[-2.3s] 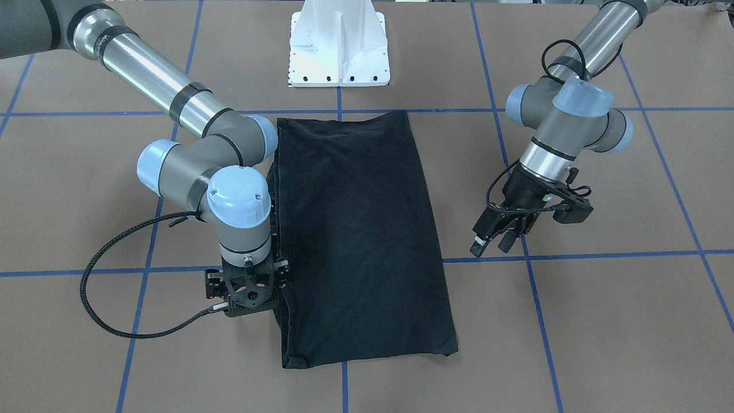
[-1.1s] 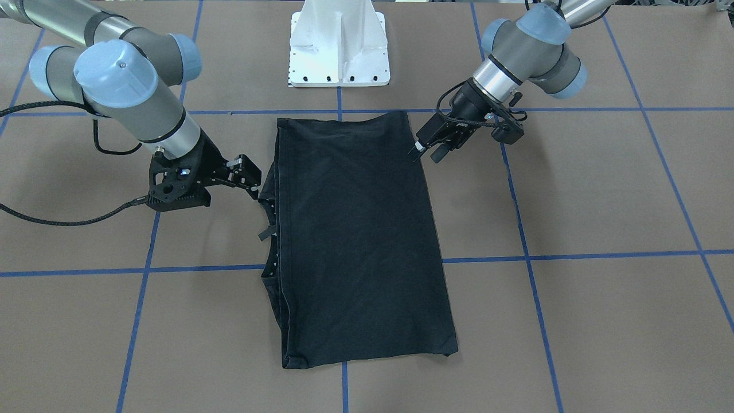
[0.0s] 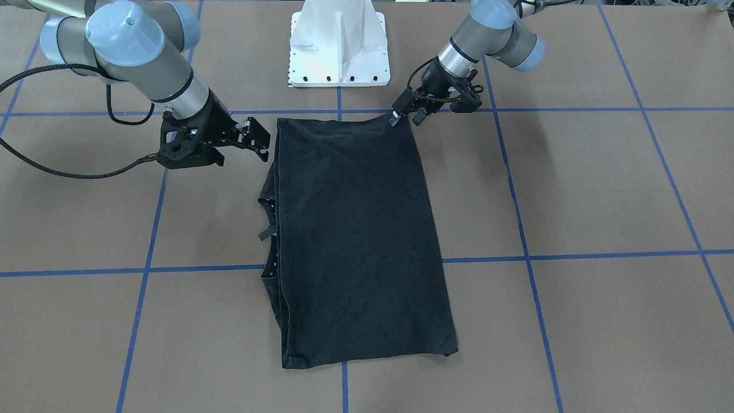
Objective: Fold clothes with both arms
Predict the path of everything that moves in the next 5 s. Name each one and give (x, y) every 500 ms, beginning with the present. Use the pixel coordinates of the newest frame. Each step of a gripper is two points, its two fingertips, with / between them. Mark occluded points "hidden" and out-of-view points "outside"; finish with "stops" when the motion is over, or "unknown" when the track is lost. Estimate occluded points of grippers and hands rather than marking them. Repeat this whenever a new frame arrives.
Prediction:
robot's left gripper: (413, 125)/(391, 126) (411, 123)/(389, 124) (408, 120)/(387, 121) (407, 119)/(386, 121) (406, 119)/(385, 120) (399, 120)/(387, 121) (399, 120)/(387, 121) (399, 121)/(388, 122) (392, 117)/(391, 117) stops
robot's right gripper: (265, 158)/(225, 163) (265, 157)/(225, 161) (265, 156)/(225, 161) (265, 156)/(225, 161) (265, 156)/(225, 161) (263, 157)/(223, 161) (262, 157)/(222, 162) (262, 158)/(222, 163) (265, 155)/(225, 159) (291, 141)/(254, 141) (311, 127)/(276, 126)

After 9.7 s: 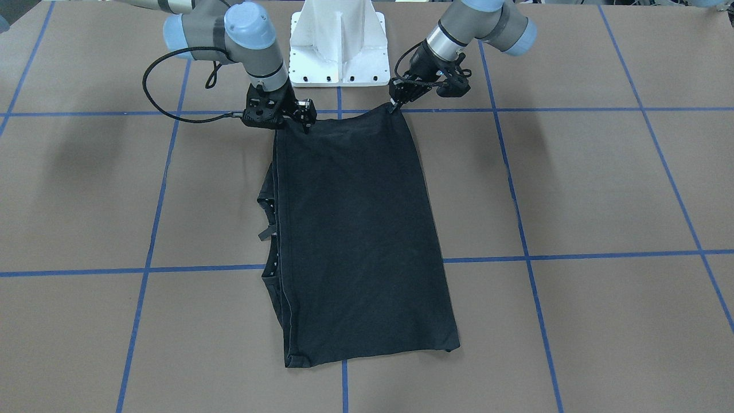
black garment: (356, 240) (356, 240) (356, 240) (356, 239) (356, 237) (348, 223) (340, 204) (343, 184) (347, 164) (348, 149) (349, 136)
robot's left gripper: (389, 113)/(389, 113) (390, 113)/(389, 113) (390, 113)/(389, 113) (391, 113)/(390, 113) (391, 112)/(390, 112) (389, 107)/(388, 107) (382, 86)/(382, 86) (375, 65)/(374, 65) (383, 43)/(382, 43) (380, 16)/(380, 15) (378, 2)/(378, 2)
robot's right gripper: (306, 130)/(274, 127) (306, 132)/(275, 129) (303, 133)/(284, 131) (297, 132)/(294, 132) (300, 128)/(298, 128) (291, 107)/(290, 107) (286, 92)/(285, 92) (286, 80)/(284, 80) (285, 68)/(284, 67) (286, 43)/(284, 43) (286, 32)/(284, 32)

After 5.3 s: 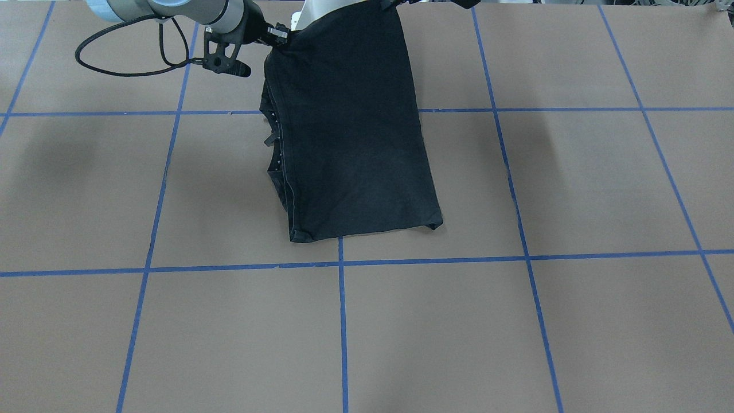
black garment: (350, 128) (351, 145) (353, 161) (354, 172) (356, 181) (355, 184) (355, 186) (354, 188) stops
robot's left gripper: (383, 11)/(382, 10) (397, 29)/(396, 29) (400, 72)/(399, 72) (411, 118)/(410, 118) (422, 140)/(422, 140) (419, 162)/(418, 162) (422, 181)/(421, 181) (425, 194)/(424, 194) (424, 196)/(422, 197) (447, 200)/(423, 207) (457, 191)/(431, 196)
robot's right gripper: (284, 46)/(282, 46) (288, 73)/(286, 73) (298, 110)/(297, 110) (303, 142)/(302, 141) (305, 166)/(304, 166) (316, 179)/(315, 179) (316, 198)/(314, 197) (310, 208)/(309, 207) (309, 216)/(302, 212) (316, 229)/(285, 216) (306, 233)/(269, 221)

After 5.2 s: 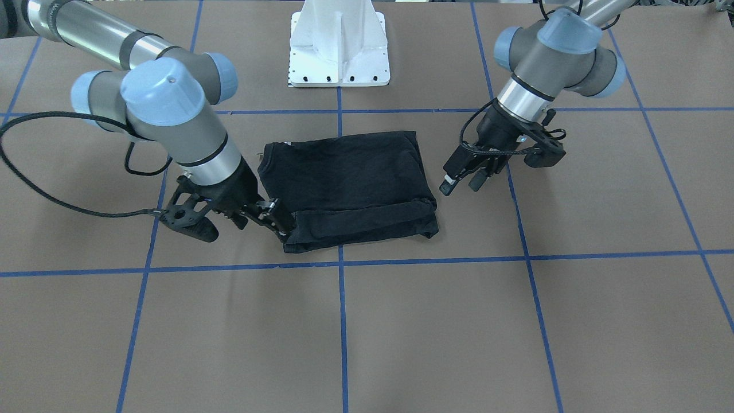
robot's left gripper: (473, 190)/(446, 194) (559, 211)/(524, 209) (637, 232)/(594, 226) (696, 237)/(647, 228) (707, 239)/(657, 228) (717, 230)/(668, 223) outside/(690, 206) outside/(724, 186) outside/(723, 164) outside outside
robot's right gripper: (285, 238)/(245, 226) (182, 250)/(132, 244) (91, 252)/(37, 251) (54, 240)/outside (27, 239)/outside outside outside outside outside outside outside

